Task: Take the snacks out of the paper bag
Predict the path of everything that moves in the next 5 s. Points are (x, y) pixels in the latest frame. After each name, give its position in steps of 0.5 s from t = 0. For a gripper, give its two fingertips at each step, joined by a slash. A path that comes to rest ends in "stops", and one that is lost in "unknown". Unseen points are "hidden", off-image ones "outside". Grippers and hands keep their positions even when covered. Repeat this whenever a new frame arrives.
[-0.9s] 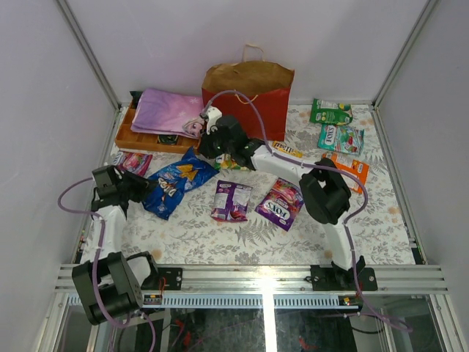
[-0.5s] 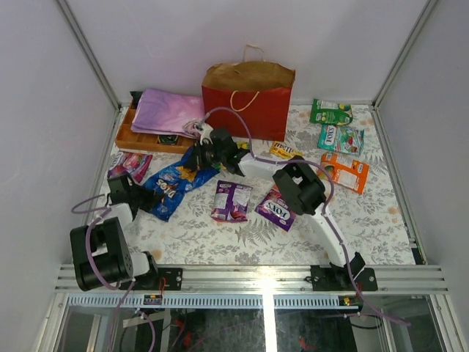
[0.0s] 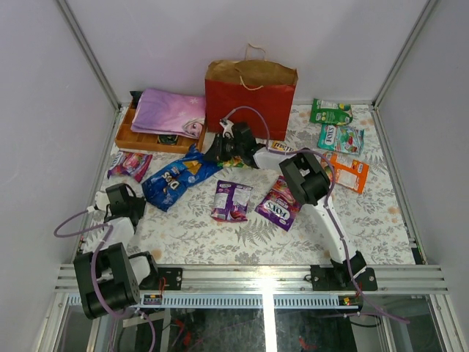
blue Doritos bag: (178, 178) (179, 180) (177, 182) (175, 185) (176, 186) stops
yellow-green candy packet: (236, 155) (236, 155) (237, 152) (238, 150) (239, 150) (239, 150) (241, 149) stops
robot's left gripper: (145, 201)/(145, 201) (151, 167)/(151, 166) (163, 189)/(163, 189) (149, 190)/(149, 190) (178, 174)/(179, 172) (165, 190)/(165, 189) (158, 196)/(158, 195) (149, 167)/(159, 149) (177, 147)/(197, 137) (172, 152)/(194, 145) (167, 157)/(190, 151)
robot's right gripper: (202, 158)/(205, 158) (194, 145)/(196, 145) (193, 176)/(193, 176) (194, 190)/(194, 190) (179, 167)/(179, 166) (193, 166)/(193, 166) (205, 154)/(205, 154) (196, 136)/(207, 138) (240, 146)/(259, 145) (294, 175)/(318, 178) (294, 177)/(319, 180)

